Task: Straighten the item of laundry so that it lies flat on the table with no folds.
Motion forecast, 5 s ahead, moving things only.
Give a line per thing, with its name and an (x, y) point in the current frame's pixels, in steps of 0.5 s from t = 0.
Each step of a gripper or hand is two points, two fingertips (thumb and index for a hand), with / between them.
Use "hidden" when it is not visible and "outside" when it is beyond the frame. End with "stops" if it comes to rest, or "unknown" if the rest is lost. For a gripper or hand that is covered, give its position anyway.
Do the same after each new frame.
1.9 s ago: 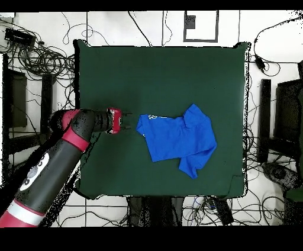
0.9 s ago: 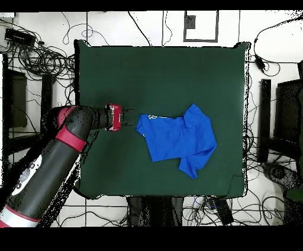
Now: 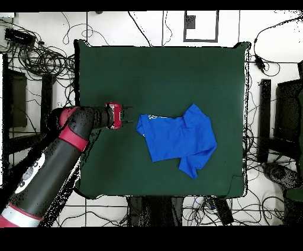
human hand: outside outside outside outside outside outside outside outside outside (282, 34)/(274, 34) (265, 67)/(255, 67)
gripper: (135, 109)/(135, 118) (138, 107)/(138, 116) (145, 107)/(144, 116) (144, 110)/(144, 119) (143, 111)/(143, 120) (145, 112)/(145, 121) (149, 111)/(149, 120) (150, 111)/(150, 120) (148, 113)/(148, 122) (148, 115)/(148, 124) (147, 118)/(146, 126)

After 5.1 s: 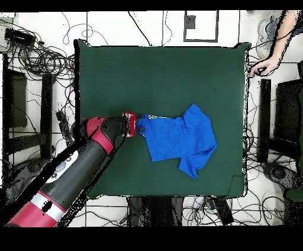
human hand: (261, 75)/(250, 76) (253, 60)/(247, 60) (252, 61)/(246, 60) (256, 62)/(247, 61) (257, 58)/(247, 57) (258, 56)/(248, 57) outside outside outside outside outside
gripper: (146, 118)/(146, 127) (145, 120)/(145, 128) (145, 120)/(145, 129) (146, 122)/(146, 131) (144, 123)/(144, 132) (144, 126)/(144, 135) (144, 123)/(144, 132) (147, 122)/(147, 131) (149, 122)/(149, 130) (156, 122)/(157, 130) (161, 124)/(162, 132)

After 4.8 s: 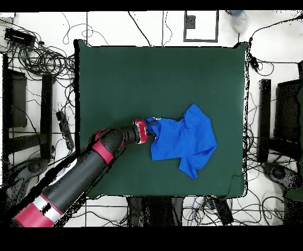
gripper: (158, 123)/(159, 131) (159, 124)/(161, 133) (160, 121)/(162, 130) (164, 112)/(168, 121) (161, 99)/(166, 106) (162, 94)/(165, 102) (155, 90)/(159, 98) (142, 87)/(146, 94) (144, 100)/(147, 108) (147, 110)/(149, 118) (147, 111)/(149, 120)

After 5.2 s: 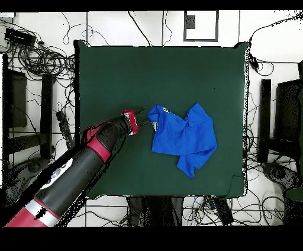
blue T-shirt: (185, 137) (185, 137) (186, 137) (186, 137) (186, 138) (188, 138) (191, 137) stops
gripper: (147, 111)/(149, 120) (149, 112)/(151, 121) (158, 115)/(159, 124) (158, 115)/(160, 123) (160, 116)/(162, 124) (166, 117)/(168, 126) (173, 111)/(176, 119) (172, 109)/(173, 117) (175, 107)/(175, 116) (166, 111)/(168, 119) (164, 120)/(164, 120)

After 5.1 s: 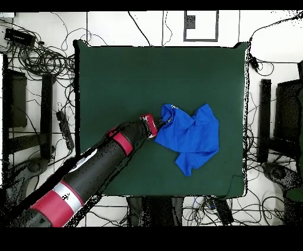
blue T-shirt: (190, 137) (190, 137) (188, 138) (185, 137) (174, 133) (160, 126) (160, 125) stops
gripper: (165, 120)/(165, 120) (164, 124)/(164, 124) (153, 142)/(153, 142) (146, 132)/(146, 132) (129, 114)/(129, 114) (120, 103)/(120, 103) (126, 107)/(126, 107) (131, 100)/(128, 104) (130, 105)/(128, 110) (141, 111)/(138, 117) (142, 115)/(140, 122)

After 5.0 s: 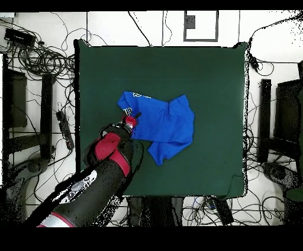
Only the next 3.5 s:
blue T-shirt: (159, 124) (159, 124) (159, 124) (159, 124) (159, 124) (151, 128) (140, 133) (139, 134)
gripper: (143, 115)/(140, 122) (142, 123)/(140, 130) (142, 122)/(140, 130) (141, 121)/(140, 129) (140, 121)/(139, 129) (125, 128)/(126, 136) (106, 139)/(108, 148) (116, 137)/(117, 146)

